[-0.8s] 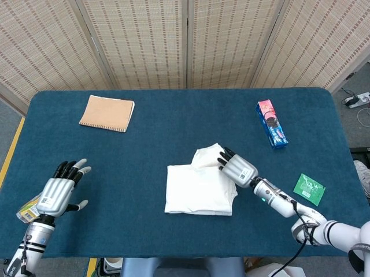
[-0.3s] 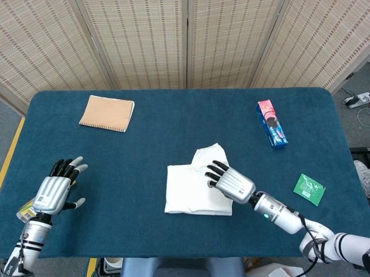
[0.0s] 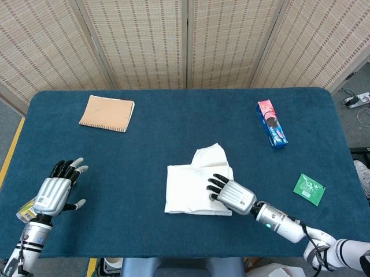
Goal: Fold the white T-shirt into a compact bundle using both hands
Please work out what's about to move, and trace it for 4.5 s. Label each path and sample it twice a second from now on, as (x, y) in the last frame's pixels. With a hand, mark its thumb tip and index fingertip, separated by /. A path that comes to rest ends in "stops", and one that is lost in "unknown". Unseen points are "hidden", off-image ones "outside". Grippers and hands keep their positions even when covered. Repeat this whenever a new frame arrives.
left robot hand: (85, 200)/(88, 167) (86, 202)/(89, 168) (83, 201)/(86, 168) (81, 201)/(83, 168) (80, 202)/(83, 168) (79, 202)/(81, 168) (79, 202)/(81, 169) (78, 201)/(79, 168) (61, 201)/(57, 166) (50, 205)/(42, 168)
right robot hand: (212, 200)/(210, 195) (224, 207)/(221, 203) (217, 200)/(215, 196) (196, 202)/(193, 198) (181, 207)/(178, 202) (173, 210)/(170, 206) (189, 208)/(187, 204) (214, 203)/(209, 195) (269, 188)/(259, 164) (301, 190)/(301, 156)

